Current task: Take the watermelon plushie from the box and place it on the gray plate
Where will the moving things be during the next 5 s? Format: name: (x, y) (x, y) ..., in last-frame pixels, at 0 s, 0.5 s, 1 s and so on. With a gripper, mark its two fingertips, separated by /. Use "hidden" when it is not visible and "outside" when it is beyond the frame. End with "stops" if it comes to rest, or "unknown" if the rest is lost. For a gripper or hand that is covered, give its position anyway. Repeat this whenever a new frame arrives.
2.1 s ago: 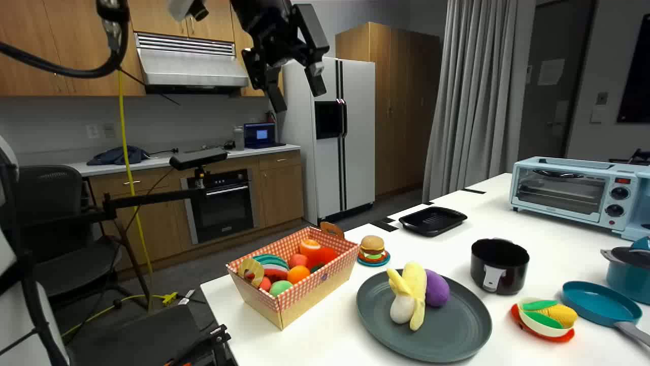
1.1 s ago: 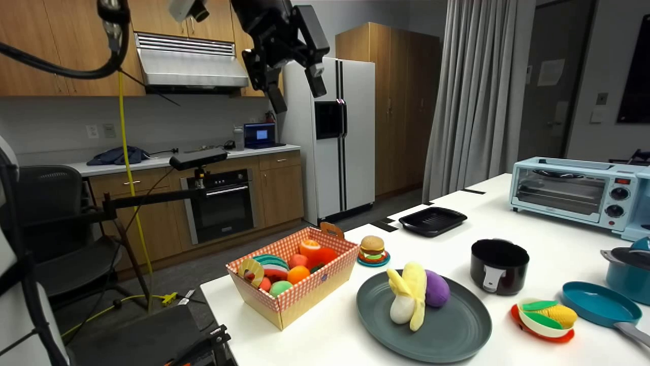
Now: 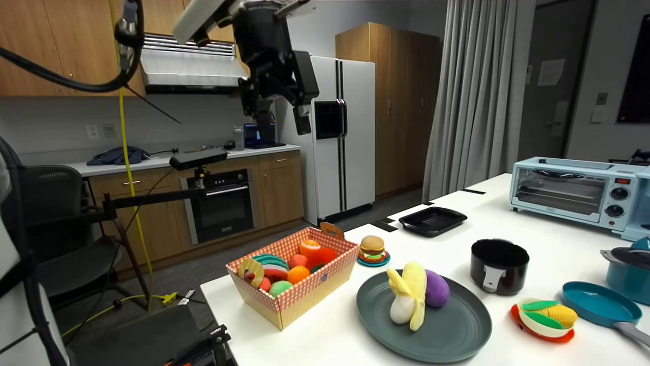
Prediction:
gripper: (304, 133)/(270, 140) (289, 164)/(258, 162) (285, 189)/(255, 182) (282, 208)/(253, 198) (280, 226)/(252, 214) (280, 227)/(251, 216) (280, 236)/(250, 224) (286, 239)/(257, 228) (283, 247)/(254, 235) (278, 251)/(250, 239) (276, 258)/(249, 245)

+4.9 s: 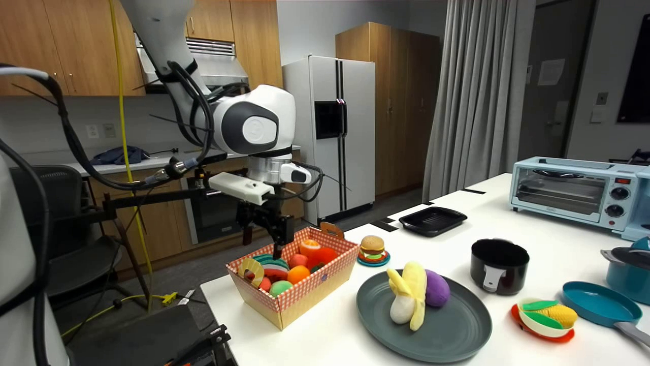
watermelon slice plushie: (269, 270) (269, 270) (270, 270) (271, 270) (271, 270) (270, 270) (267, 270) (270, 268) (272, 267) (285, 265) (302, 259)
red checkered box of toy fruit: (294, 276) (294, 276) (296, 276) (296, 276) (296, 276) (296, 276) (292, 276) (292, 276) (292, 276) (302, 277) (313, 279)
gripper: (276, 257)/(249, 244) (276, 265)/(249, 252) (284, 267)/(256, 253) (293, 269)/(266, 255) (291, 269)/(262, 255) (288, 270)/(259, 256) (280, 272)/(251, 258) (266, 277)/(253, 271) (262, 275)/(259, 273) (275, 272)/(272, 270) (293, 271)/(290, 269)

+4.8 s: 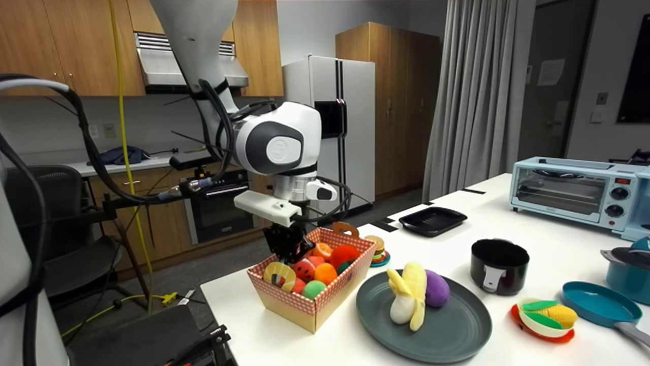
watermelon slice plushie: (297, 265) (311, 249) (329, 254) (347, 261) (367, 266) (398, 262) (413, 274) (426, 287) (436, 307) (435, 338) (435, 337)
red checkered box of toy fruit: (312, 279) (316, 279) (320, 280) (324, 281) stops
gray plate: (424, 315) (424, 315) (428, 317) (433, 319) stops
banana plushie: (408, 295) (408, 295) (412, 297) (416, 298) (419, 300) stops
gripper: (287, 274)/(283, 272) (302, 253)/(299, 252) (332, 257)/(329, 255) (356, 274)/(352, 273) (369, 271)/(365, 270) (390, 266)/(385, 265) (414, 288)/(409, 287) (420, 303)/(415, 301) (433, 304)/(413, 299) (442, 293)/(398, 284) (439, 283)/(395, 276)

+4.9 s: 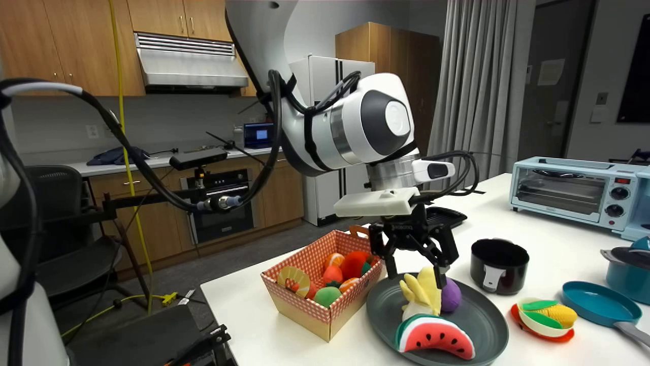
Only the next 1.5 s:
gripper: (440, 286)/(395, 278) (433, 261)/(390, 256) (409, 233)/(370, 232) (381, 224)/(347, 222)

